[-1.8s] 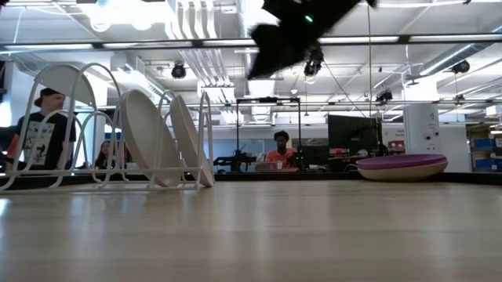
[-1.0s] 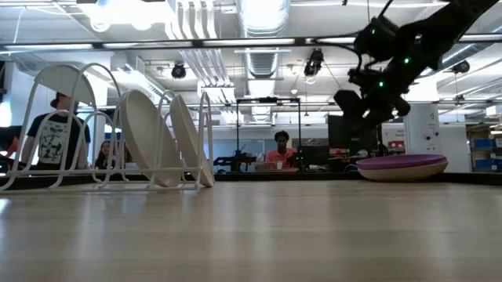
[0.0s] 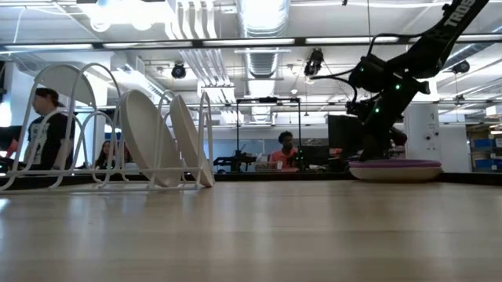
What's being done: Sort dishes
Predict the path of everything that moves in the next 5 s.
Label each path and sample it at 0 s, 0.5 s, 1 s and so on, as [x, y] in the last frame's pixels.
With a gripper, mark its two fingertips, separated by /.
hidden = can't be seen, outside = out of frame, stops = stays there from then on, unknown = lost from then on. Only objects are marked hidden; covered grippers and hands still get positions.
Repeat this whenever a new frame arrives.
purple plate: [395, 166] [395, 166] [395, 166] [395, 166] [395, 166] [395, 166] [392, 161] [375, 147] [348, 163] [333, 175] [333, 172]
right gripper: [362, 163]/[342, 161] [361, 161]/[351, 159] [362, 159]/[348, 155] [363, 161]/[355, 157] [363, 163]/[361, 160] [363, 165]/[366, 161] [362, 153]/[366, 151] [355, 118]/[360, 117] [355, 116]/[359, 115] [357, 135]/[355, 133] [354, 159]/[346, 155]

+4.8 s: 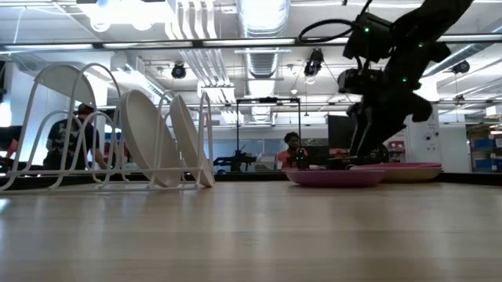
purple plate: [336, 177] [328, 163] [321, 150] [301, 107] [278, 56] [274, 52] stops
right gripper: [360, 164]/[351, 161] [344, 151]/[340, 147] [329, 138]/[330, 133] [308, 85]/[310, 80] [287, 21]/[289, 17] [283, 16]/[285, 13] [283, 16]/[285, 13] [283, 16]/[285, 13] [283, 16]/[285, 13] [283, 16]/[285, 13] [282, 21]/[284, 18]

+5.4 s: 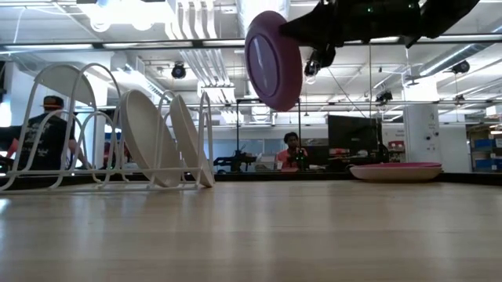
purple plate: [274, 61] [273, 62] [274, 65] [277, 74] [281, 83] [279, 91] [273, 91] [269, 63] [241, 26] [192, 14] [155, 20]
right gripper: [278, 30]/[281, 27] [276, 29]/[279, 26] [276, 33]/[278, 30] [277, 42]/[279, 39] [278, 52]/[280, 49] [274, 60]/[277, 57] [269, 60]/[271, 57] [269, 29]/[271, 27] [264, 1]/[266, 0] outside outside

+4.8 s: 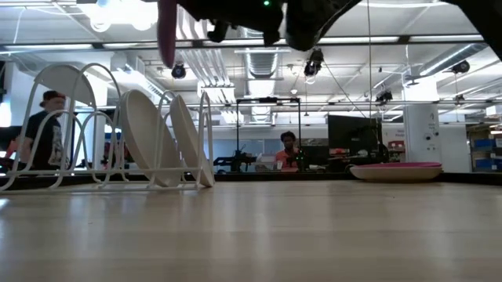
purple plate: [167, 15] [138, 28] [115, 45] [112, 59] [109, 68] [109, 77] [110, 83] [110, 84] [110, 84] [111, 86] [113, 88]
right gripper: outside outside [94, 7]/[101, 7] [87, 20]/[94, 20] [81, 31]/[87, 31] [77, 43]/[84, 43] [77, 50]/[84, 50] [78, 51]/[84, 51] [78, 51]/[84, 51] [79, 53]/[85, 53] [81, 56]/[87, 56]
left gripper: outside outside outside outside outside outside outside outside [85, 17]/[111, 17] [81, 25]/[107, 25] [79, 39]/[106, 37]

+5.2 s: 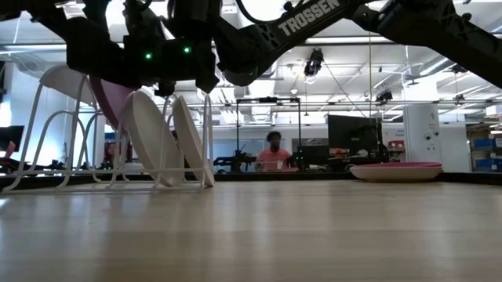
purple plate: [115, 89] [112, 89] [110, 89] [106, 97] [101, 112] [101, 122] [104, 129] [106, 128] [112, 132] [123, 141] [124, 142]
right gripper: [82, 57]/[89, 57] [81, 57]/[87, 57] [80, 57]/[86, 58] [78, 58]/[83, 60] [75, 63]/[79, 66] [77, 72]/[81, 75] [78, 78]/[88, 85] [70, 70]/[93, 86] [61, 56]/[94, 79] [66, 46]/[105, 69] [109, 41]/[141, 55]

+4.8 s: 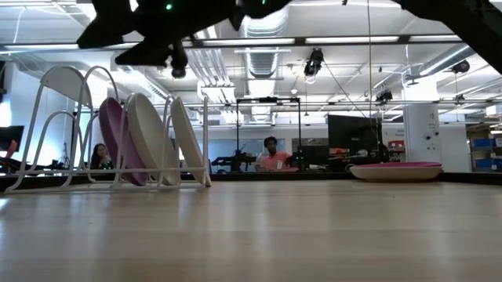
right gripper: [77, 44]/[115, 61] [158, 36]/[181, 45] [257, 74]/[272, 74] [296, 123]/[300, 123] [323, 129]/[328, 131] [346, 139]/[351, 139] [364, 134]/[369, 134] [373, 133]/[380, 131] [377, 140]/[388, 136] [379, 144]/[393, 139] [379, 144]/[393, 139]

